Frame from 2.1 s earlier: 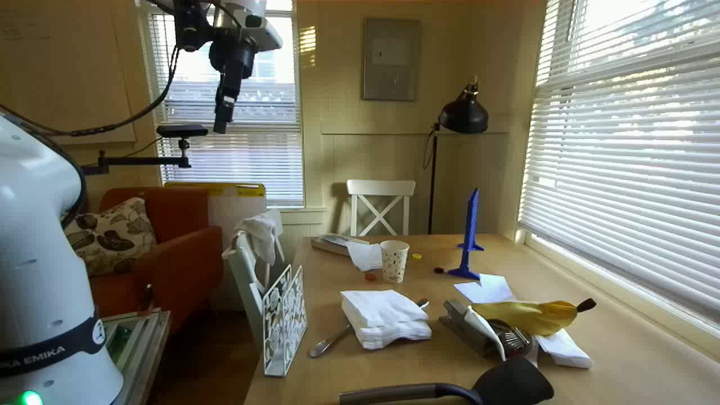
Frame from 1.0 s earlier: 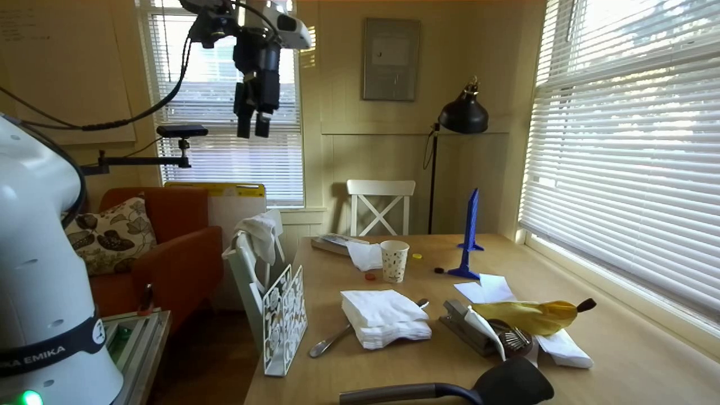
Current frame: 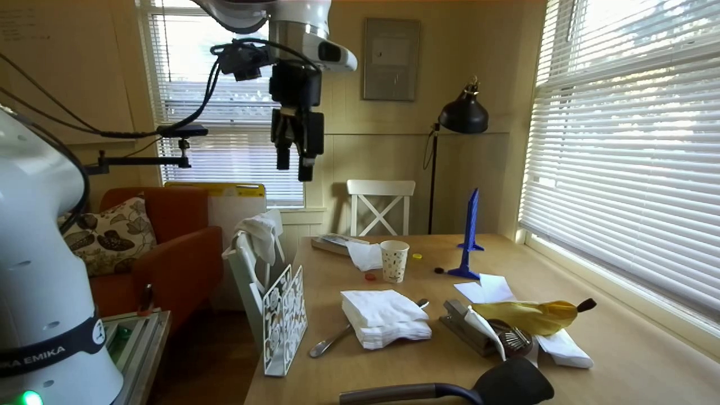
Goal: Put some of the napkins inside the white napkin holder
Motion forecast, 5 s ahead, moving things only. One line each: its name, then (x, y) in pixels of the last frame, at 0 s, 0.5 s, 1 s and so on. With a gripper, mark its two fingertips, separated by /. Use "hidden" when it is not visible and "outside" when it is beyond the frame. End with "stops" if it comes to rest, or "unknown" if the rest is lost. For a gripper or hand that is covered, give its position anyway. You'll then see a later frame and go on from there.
gripper: (304, 181)/(284, 171) (352, 239)/(321, 213) (364, 263)/(336, 232) (369, 272)/(347, 237) (386, 297)/(369, 260) (385, 314)/(378, 276) (390, 317)/(381, 279) (388, 331)/(372, 295) (388, 330)/(369, 296) (381, 320)/(362, 287) (375, 313)/(358, 281)

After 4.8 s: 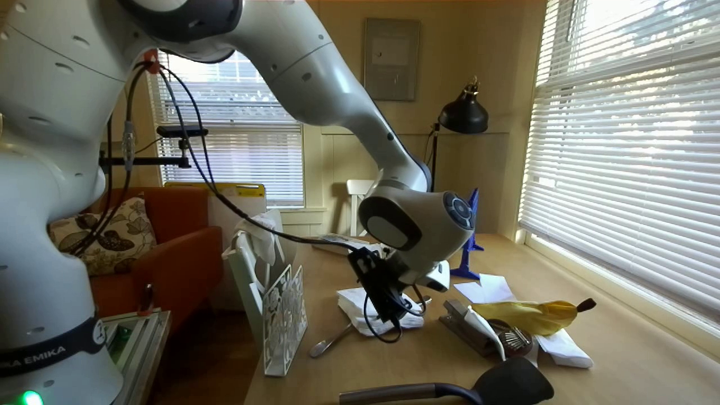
gripper: (378, 315)/(360, 283) (376, 311)/(362, 278) (379, 315)/(370, 278) (377, 317)/(370, 280) (373, 317)/(367, 282) (374, 315)/(367, 280) (373, 311)/(365, 277) (371, 301)/(362, 269) (373, 297)/(366, 274) (371, 294)/(370, 288) (366, 296)/(365, 295)

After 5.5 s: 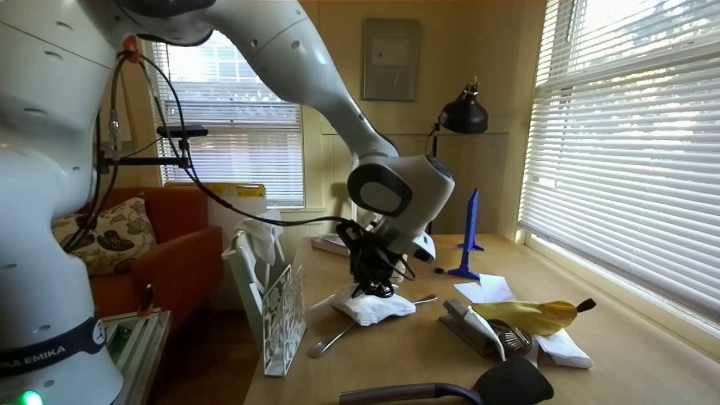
white napkins (thin bunch): (362, 298) (351, 288) (342, 278) (326, 266) (298, 236) (292, 216) (288, 217) (282, 223) (278, 226) stops
gripper: (353, 296)/(352, 295) (341, 267)/(339, 266) (339, 269)/(338, 268) (318, 252)/(317, 251) (291, 219)/(290, 219) (294, 189)/(293, 190) (287, 196)/(286, 196) (282, 203)/(281, 203) (278, 206)/(276, 207) stops

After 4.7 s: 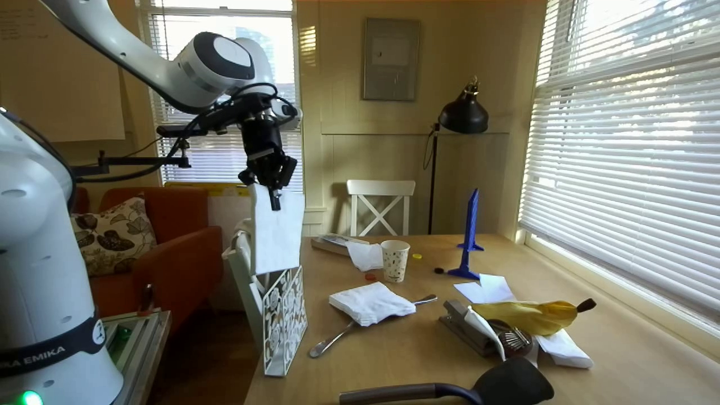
white napkins (thin bunch): (277, 230) (278, 229) (280, 228) (282, 234) (282, 246) (280, 258) (279, 247) (278, 238) (281, 229) stops
gripper: (276, 210)/(275, 210) (278, 209)/(277, 209) (280, 208)/(278, 208) (281, 213)/(279, 213) (280, 224)/(279, 224) (276, 237)/(275, 237) (273, 228)/(272, 229) (274, 218)/(272, 219) (279, 211)/(277, 211) stops

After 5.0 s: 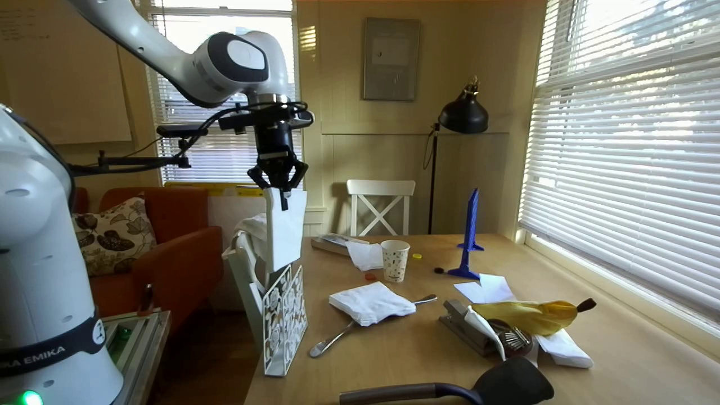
white napkins (thin bunch): (285, 228) (288, 230) (289, 231) (291, 230) (291, 227) (292, 228) (292, 231) (292, 235) (290, 243) (284, 264) (281, 287)
gripper: (284, 210)/(282, 210) (287, 211)/(285, 212) (288, 212)/(287, 212) (289, 213)/(288, 213) (290, 209)/(289, 209) (292, 209)/(290, 209) (291, 212)/(290, 212) (290, 216)/(289, 216) (289, 223)/(288, 223) (281, 241)/(279, 241) (278, 269)/(276, 269)

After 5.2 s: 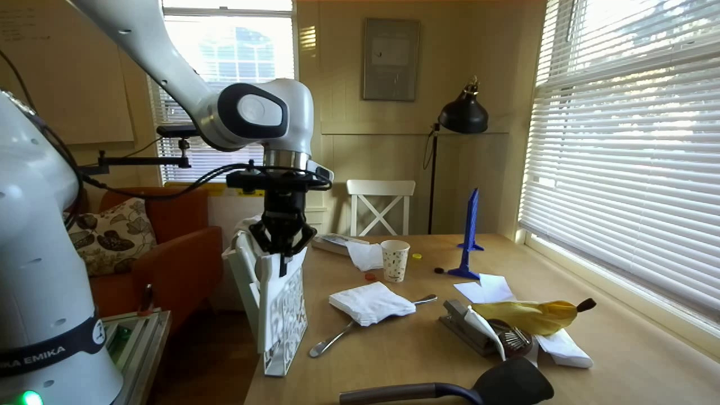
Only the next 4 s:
white napkins (thin bunch): (280, 296) (281, 297) (287, 293) (288, 292) (286, 294) (285, 302) (285, 310) (286, 318) (286, 323)
gripper: (282, 275)/(280, 275) (283, 276)/(281, 275) (290, 268)/(288, 268) (292, 266)/(290, 266) (285, 268)/(284, 268) (286, 275)/(284, 275) (294, 281)/(271, 279) (302, 264)/(259, 263) (296, 259)/(252, 257)

